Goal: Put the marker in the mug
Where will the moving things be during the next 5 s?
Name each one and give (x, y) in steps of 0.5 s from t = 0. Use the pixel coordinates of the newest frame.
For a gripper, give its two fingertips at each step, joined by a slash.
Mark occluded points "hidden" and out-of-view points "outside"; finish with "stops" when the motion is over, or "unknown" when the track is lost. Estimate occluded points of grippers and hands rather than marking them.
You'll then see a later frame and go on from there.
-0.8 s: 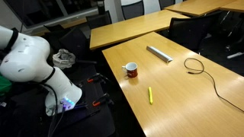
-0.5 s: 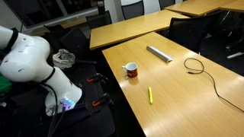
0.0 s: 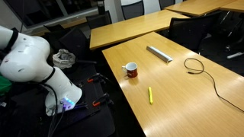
yellow marker: (151, 96) (151, 96) (151, 96) (151, 96) (151, 96) (151, 96) (151, 96) (151, 96) (149, 93) (144, 84) (138, 74)
gripper: (104, 14)/(103, 12) (134, 38)/(122, 33) (151, 54)/(134, 51) (151, 54)/(134, 51) (155, 69)/(139, 67) (154, 81)/(140, 79) (154, 88)/(141, 86) (154, 91)/(146, 90) (150, 92)/(148, 91) (146, 81)/(143, 81) (137, 70)/(135, 70)

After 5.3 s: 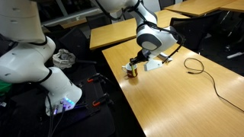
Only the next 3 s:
yellow marker: (133, 68) (132, 64) (131, 62) (130, 61) (130, 60) (131, 62) (131, 64)
gripper: (133, 65)/(131, 65) (131, 60)/(129, 61) (131, 57)/(129, 58) (130, 55)/(129, 56) (129, 57)/(128, 58) (132, 57)/(129, 60) (135, 55)/(130, 59)

